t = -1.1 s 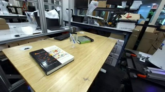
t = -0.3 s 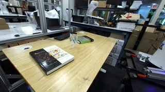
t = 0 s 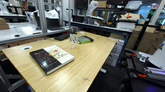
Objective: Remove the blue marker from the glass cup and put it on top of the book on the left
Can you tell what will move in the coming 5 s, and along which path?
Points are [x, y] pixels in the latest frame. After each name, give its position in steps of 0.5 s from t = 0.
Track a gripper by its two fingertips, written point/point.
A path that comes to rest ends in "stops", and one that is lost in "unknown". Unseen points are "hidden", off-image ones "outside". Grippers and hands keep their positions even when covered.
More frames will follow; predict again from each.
gripper: [121, 10]/[121, 11] [105, 12]/[106, 14] [97, 19]/[99, 20] [97, 19]/[99, 21] [90, 22]/[92, 24] [80, 25]/[81, 28] [77, 30]/[77, 32] [73, 30]/[73, 32] [73, 30]/[73, 32] [72, 32]/[72, 34] [71, 33]/[71, 35]

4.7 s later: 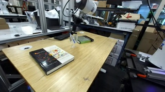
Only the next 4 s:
blue marker: [73, 38] [73, 38] [73, 39] [73, 37] [71, 30] [68, 25] [63, 32] [60, 42] [56, 53]
gripper: [72, 33]/[72, 35] [71, 33]/[70, 35] [70, 34]/[70, 35] [69, 33]/[69, 34] [68, 25]/[68, 25] [63, 15]/[63, 16] [60, 29]/[60, 29] [56, 41]/[57, 41] [54, 40]/[58, 40]

